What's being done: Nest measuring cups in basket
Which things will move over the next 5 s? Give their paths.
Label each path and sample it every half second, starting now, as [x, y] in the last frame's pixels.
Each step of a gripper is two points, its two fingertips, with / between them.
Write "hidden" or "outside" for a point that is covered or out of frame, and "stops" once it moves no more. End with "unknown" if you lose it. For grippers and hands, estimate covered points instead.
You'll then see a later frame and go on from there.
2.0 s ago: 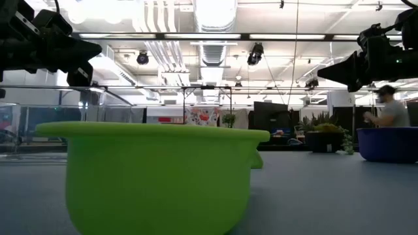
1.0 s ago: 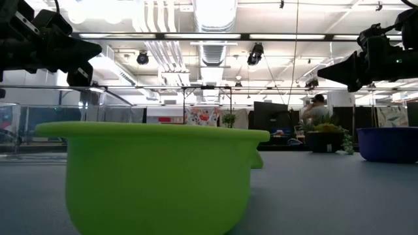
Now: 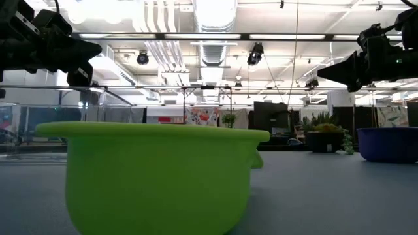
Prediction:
orange measuring cup: hidden hidden hidden hidden hidden hidden hidden hidden [243, 133] [269, 97] [334, 96]
robot's right gripper: [319, 83]/[319, 84] [319, 83]/[319, 84] [319, 84]/[319, 84] [316, 60]/[316, 61] [293, 75]/[293, 76] [257, 108]/[260, 112] [241, 122]/[248, 126] [235, 136]/[242, 139] [243, 129]/[243, 129] [275, 91]/[275, 91] [339, 90]/[339, 90]

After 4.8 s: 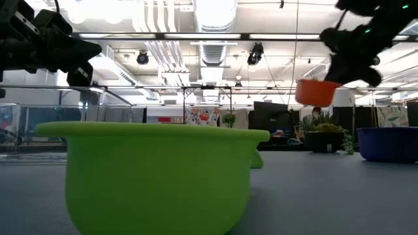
orange measuring cup: [317, 93] [365, 104] [379, 110] [384, 124] [389, 138] [389, 138] [386, 137] [347, 119] [306, 120] [264, 131] [250, 137]
dark blue measuring cup: [390, 144] [390, 144] [390, 144] [390, 144] [390, 144] [390, 144] [387, 143] [347, 127] [305, 129] [262, 138] hidden
robot's right gripper: [323, 89]/[324, 89] [371, 100]/[371, 100] [382, 106]/[382, 106] [388, 114]/[389, 114] [385, 113]/[389, 115] [383, 130]/[388, 128] [390, 135]/[391, 134] [347, 113]/[347, 113] [290, 120]/[290, 120] [259, 131]/[259, 131] [246, 110]/[249, 112]

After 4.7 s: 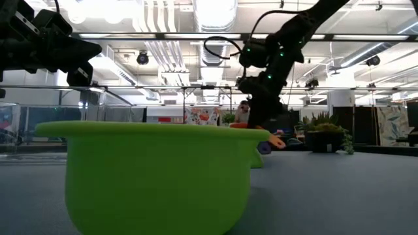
robot's left gripper: [101, 51]/[101, 51] [101, 51]/[101, 51] [101, 51]/[101, 51] [101, 46]/[101, 46] [100, 20]/[100, 20] [114, 64]/[115, 63] [119, 91]/[130, 92] [113, 116]/[122, 118] [110, 124]/[115, 126] [101, 144]/[103, 148] [107, 143]/[107, 145]
robot's right gripper: [251, 127]/[252, 127] [236, 97]/[239, 99] [247, 76]/[248, 81] [269, 43]/[267, 49] [279, 54]/[277, 59] [274, 32]/[272, 37] [272, 34]/[270, 39] [275, 43]/[273, 48] stops

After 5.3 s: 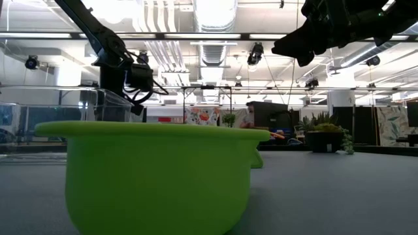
red measuring cup: hidden [143, 123] [179, 87] [187, 84] [191, 87] [198, 86] [201, 93] [202, 99] stops
robot's left gripper: [108, 143]/[108, 144] [140, 120]/[140, 120] [180, 78]/[180, 78] [181, 80]/[181, 80] [186, 83]/[186, 83] [195, 79]/[195, 79] [197, 92]/[197, 92] stops
robot's right gripper: [275, 45]/[273, 50] [275, 53]/[273, 58] [270, 57]/[269, 61] [251, 66]/[252, 65] [240, 59]/[242, 60] [219, 60]/[225, 61] [209, 77]/[215, 75] [208, 82]/[215, 79] [210, 85]/[215, 83] stops

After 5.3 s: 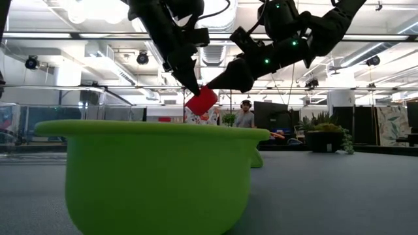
red measuring cup: [202, 99] [201, 100] [203, 99] [207, 98] [206, 101] [216, 102] [226, 103] [235, 107] [242, 115] [243, 119] [243, 125]
robot's left gripper: [198, 94]/[198, 94] [192, 98]/[192, 98] [201, 92]/[201, 92] [203, 93]/[203, 93] [200, 95]/[200, 95] [199, 95]/[199, 95] [196, 96]/[196, 96] [190, 78]/[192, 76] [189, 69]/[191, 65] [191, 71]/[192, 66] [189, 74]/[190, 70]
robot's right gripper: [210, 86]/[215, 82] [216, 89]/[218, 81] [242, 79]/[243, 73] [239, 76]/[235, 63] [226, 83]/[224, 70] [224, 79]/[224, 77] [234, 84]/[234, 84] [258, 83]/[258, 82] [262, 93]/[262, 93] [259, 111]/[259, 107] [262, 100]/[261, 92]

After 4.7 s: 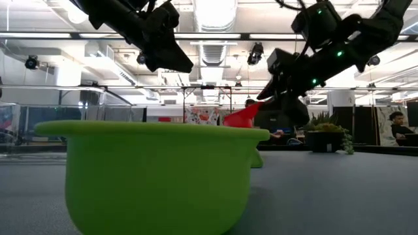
red measuring cup: [241, 120] [244, 129] [247, 138] stops
teal measuring cup: hidden hidden hidden hidden hidden hidden hidden hidden hidden [38, 27] [112, 37]
robot's left gripper: [191, 71]/[192, 67] [188, 73]/[189, 69] [141, 80]/[139, 72] [73, 50]/[64, 36] outside outside outside outside outside [66, 36]/[66, 36] [166, 47]/[166, 47]
robot's right gripper: [259, 107]/[258, 98] [259, 95]/[258, 90] [262, 80]/[260, 79] [271, 74]/[270, 73] [278, 56]/[277, 56] [292, 17]/[287, 21] [305, 6]/[298, 13] [305, 8]/[298, 14] [305, 8]/[298, 15] [292, 15]/[286, 24] [265, 25]/[260, 39]

